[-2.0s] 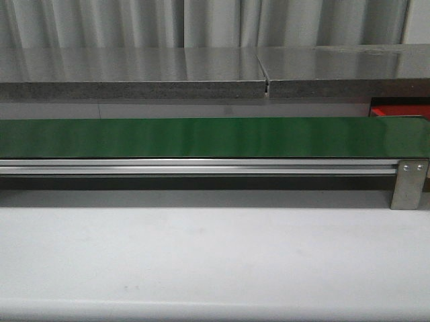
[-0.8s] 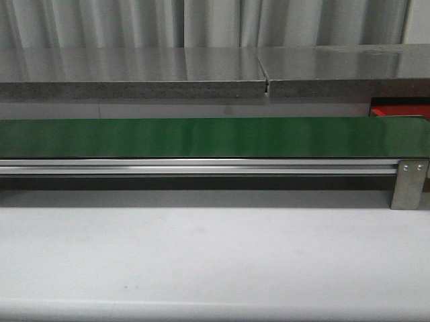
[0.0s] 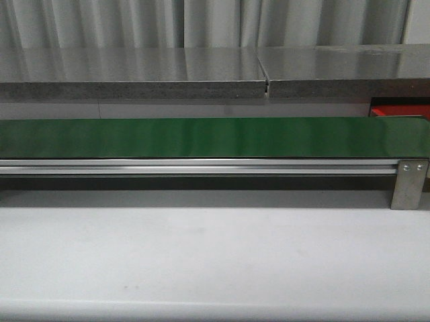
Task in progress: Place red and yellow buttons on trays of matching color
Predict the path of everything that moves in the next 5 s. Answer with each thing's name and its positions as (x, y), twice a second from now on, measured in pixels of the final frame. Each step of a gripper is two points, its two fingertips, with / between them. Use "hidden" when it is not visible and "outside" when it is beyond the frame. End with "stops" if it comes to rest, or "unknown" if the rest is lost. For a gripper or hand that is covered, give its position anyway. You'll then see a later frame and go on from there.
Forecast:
red push button: hidden hidden hidden hidden (3, 130) (8, 120) (15, 117) (27, 117) (39, 117) (52, 117) (66, 117)

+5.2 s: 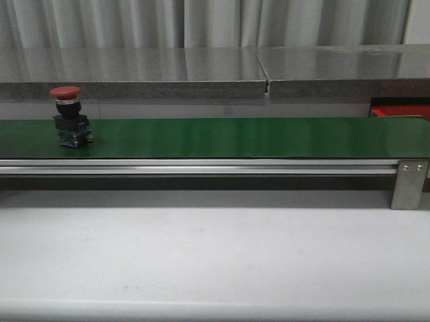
red push button: (71, 117) (83, 117) (97, 117) (111, 117) (124, 117) (137, 117) (150, 117) (163, 117) (176, 117) (188, 117) (201, 117)
yellow push button: hidden hidden hidden (1, 137) (4, 125) (9, 115) (18, 115) (30, 115) (42, 115) (54, 115) (66, 115)
robot's right gripper: outside outside outside outside outside (351, 18)/(376, 11) (259, 62)/(273, 50) (242, 75)/(255, 63) (240, 87)/(254, 75) (229, 102)/(243, 92) (226, 101)/(237, 90)

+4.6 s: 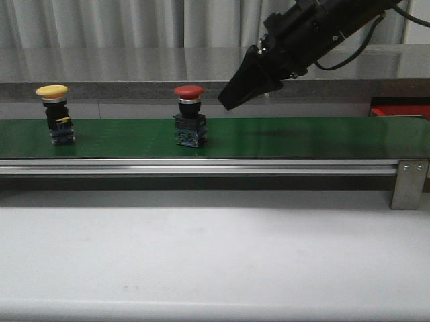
red push button: (191, 117) (204, 117) (218, 117) (230, 117) (243, 116) (258, 112) hidden hidden hidden hidden hidden
yellow push button: (56, 115) (69, 115) (83, 115) (95, 115) (107, 115) (121, 115) (134, 115) (147, 115) (159, 115) (172, 115) (185, 115)
robot's right gripper: (226, 100)/(239, 91) (226, 101)/(237, 90) (226, 101)/(237, 90) (226, 102)/(238, 91) (228, 104)/(238, 92) (246, 112)/(251, 103) (343, 27)/(350, 20) outside outside outside outside

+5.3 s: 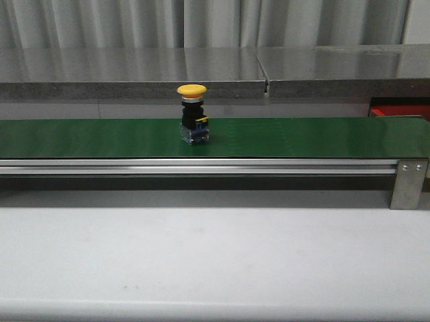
yellow push button: (193, 115) (206, 115) (219, 115) (233, 114) (264, 98) (307, 70) (349, 43) hidden hidden hidden hidden
robot's right gripper: outside (359, 58)/(371, 53) (272, 80)/(278, 67) (234, 103)/(242, 87) (234, 99)/(245, 82) (242, 112)/(248, 103) (291, 47)/(298, 40) outside outside outside outside

